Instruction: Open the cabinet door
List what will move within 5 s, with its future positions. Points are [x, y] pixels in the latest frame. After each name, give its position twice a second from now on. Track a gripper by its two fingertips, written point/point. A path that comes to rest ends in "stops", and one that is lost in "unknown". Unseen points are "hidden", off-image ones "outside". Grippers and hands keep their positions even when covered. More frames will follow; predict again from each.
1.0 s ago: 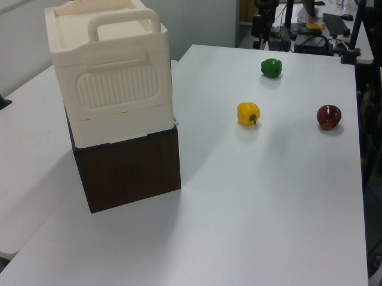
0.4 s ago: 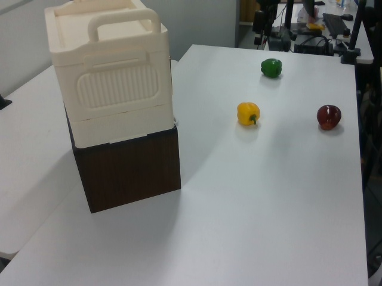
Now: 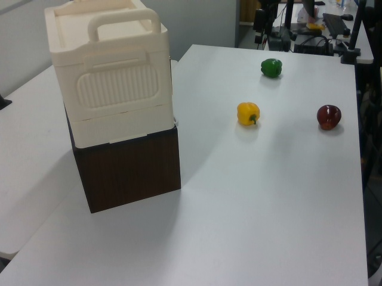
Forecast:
gripper: [269, 35]/[260, 44] [271, 34]/[261, 42] [269, 36]/[260, 43] [249, 38]/[241, 44] [222, 47]/[219, 55] [203, 52]/[204, 63] [190, 58]/[192, 70] [174, 69]/[176, 83] [170, 74]/[171, 79] [170, 77]/[170, 79] [173, 76]/[173, 78]

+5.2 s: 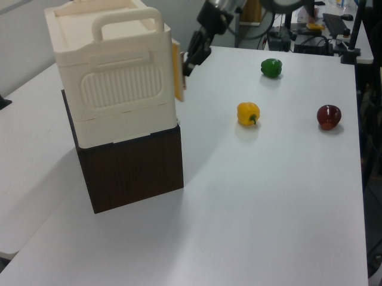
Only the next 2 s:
cream plastic cabinet door: [167, 58] [184, 53] [190, 48] [191, 44] [192, 42]
gripper: [184, 73]/[184, 75] [219, 59]/[220, 66] [250, 47]/[249, 57] [275, 30]/[265, 42] [282, 26]/[271, 37]

